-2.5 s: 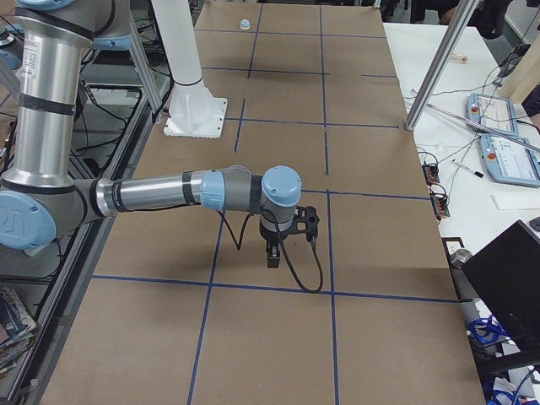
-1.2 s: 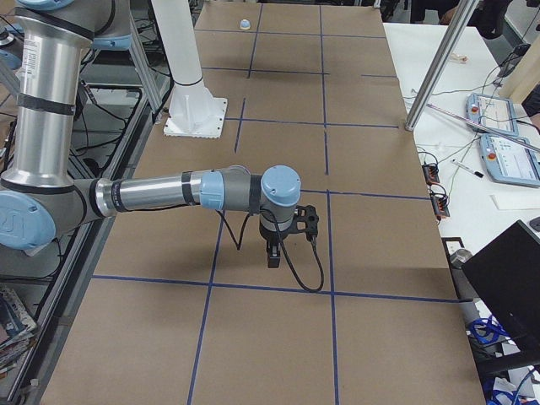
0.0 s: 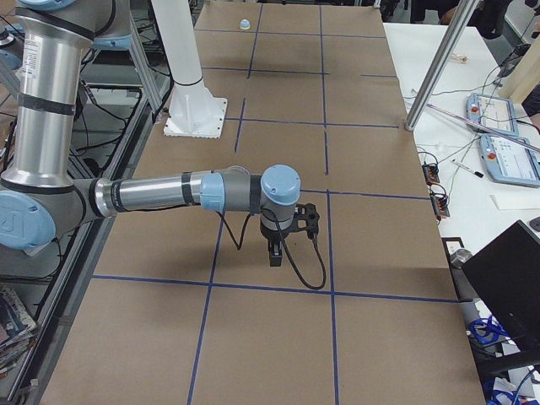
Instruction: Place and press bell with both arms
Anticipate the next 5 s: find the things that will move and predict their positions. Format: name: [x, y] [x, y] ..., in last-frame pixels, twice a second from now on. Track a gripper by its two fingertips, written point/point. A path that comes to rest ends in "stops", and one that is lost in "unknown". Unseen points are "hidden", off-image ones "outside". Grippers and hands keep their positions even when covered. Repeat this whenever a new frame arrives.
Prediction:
small blue and white bell: [245, 24] [245, 24] [245, 24] [245, 24] [245, 24] [245, 24] [245, 24] [246, 26] [249, 29] [254, 34] [273, 49]
robot's left gripper: outside/[282, 3] [274, 7]/[270, 14] [261, 13]/[257, 19] [253, 13]/[248, 19] [248, 17]/[243, 23] [246, 20]/[241, 26] [246, 19]/[240, 26] [245, 20]/[240, 26] [244, 22]/[241, 27] [252, 33]/[249, 36] [271, 50]/[269, 51]

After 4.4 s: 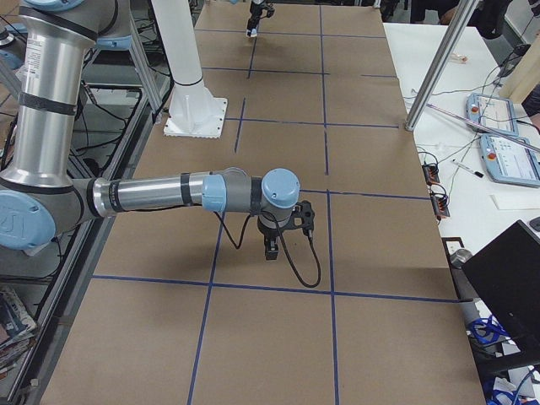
small blue and white bell: [251, 32] [270, 47] [283, 66] [292, 88] [301, 110] [305, 120] stops
robot's left gripper: [251, 31]/[247, 34] [268, 47]/[266, 49] [285, 69]/[285, 72] [297, 102]/[297, 109] [301, 114]/[302, 121] [303, 115]/[304, 124] [311, 107]/[313, 118] [321, 87]/[324, 96] [322, 62]/[324, 69] [316, 38]/[315, 45] [302, 19]/[299, 27]
robot's right gripper: [266, 226]/[269, 254] [267, 226]/[269, 254] [268, 225]/[270, 253] [269, 221]/[271, 249] [269, 220]/[271, 248] [269, 220]/[272, 248] [270, 219]/[273, 246] [282, 206]/[287, 232] [305, 161]/[305, 184] [305, 118]/[303, 138] [308, 105]/[306, 119]

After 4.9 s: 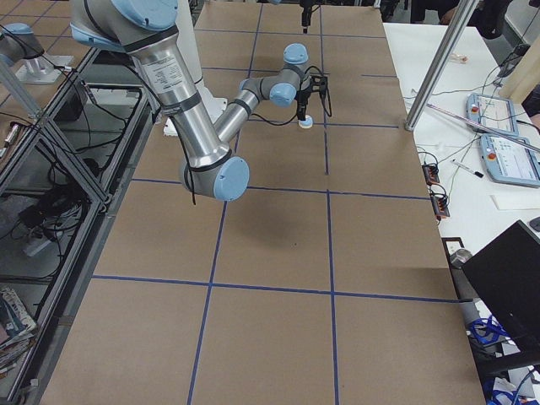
robot's left gripper: [307, 25]/[304, 32] [294, 11]/[290, 18] [290, 8]/[287, 16] [290, 8]/[286, 15] [290, 7]/[286, 15] [290, 7]/[286, 15] [289, 7]/[285, 15] [288, 2]/[282, 9] outside outside outside
robot's right gripper: [305, 106]/[303, 121] [312, 110]/[310, 115] [308, 115]/[308, 115] [305, 118]/[305, 118] [304, 119]/[304, 119] [307, 113]/[307, 113] [306, 135]/[306, 135] [298, 185]/[298, 198] [272, 222]/[274, 249] [263, 234]/[266, 262] [264, 232]/[267, 261]

